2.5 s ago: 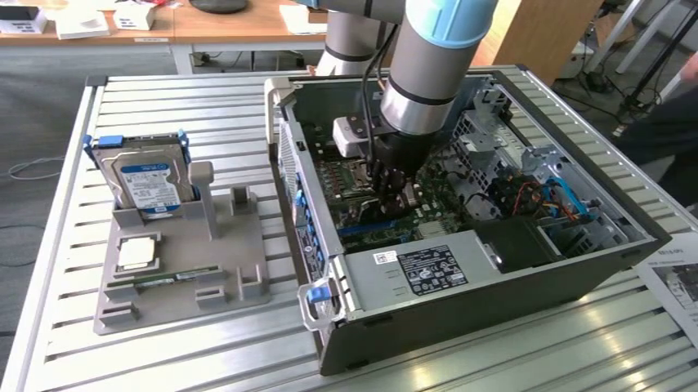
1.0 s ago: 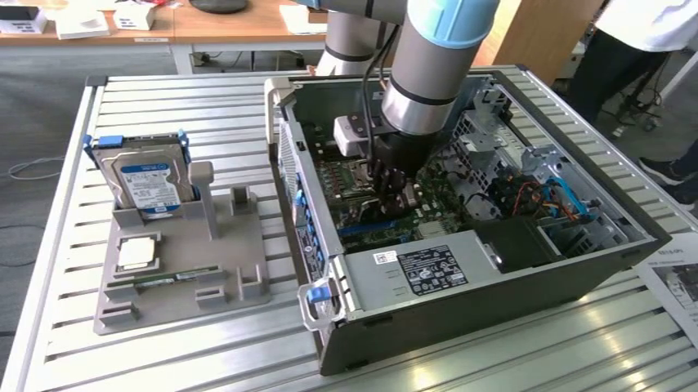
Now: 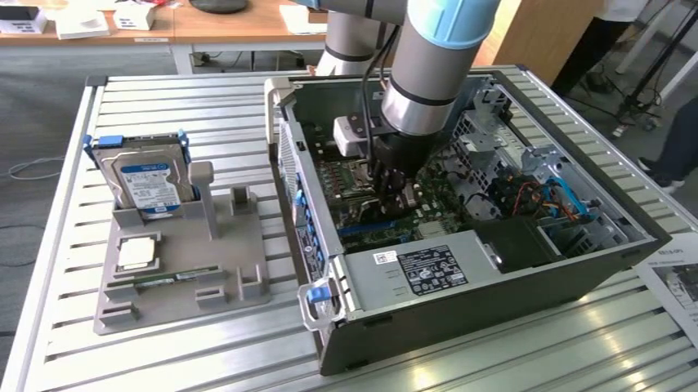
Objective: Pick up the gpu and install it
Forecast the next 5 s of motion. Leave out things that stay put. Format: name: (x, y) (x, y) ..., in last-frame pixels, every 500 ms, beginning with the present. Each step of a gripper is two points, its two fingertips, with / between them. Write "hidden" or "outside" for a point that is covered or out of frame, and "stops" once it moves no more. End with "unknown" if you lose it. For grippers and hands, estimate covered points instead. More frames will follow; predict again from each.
gripper: (376, 208)/(380, 218) (375, 209)/(379, 218) (375, 209)/(379, 218) (375, 209)/(379, 218) (376, 208)/(380, 217) (376, 208)/(380, 217) (377, 207)/(381, 216) (379, 205)/(383, 214) (380, 202)/(385, 211) (384, 201)/(388, 210) (387, 195)/(391, 204)

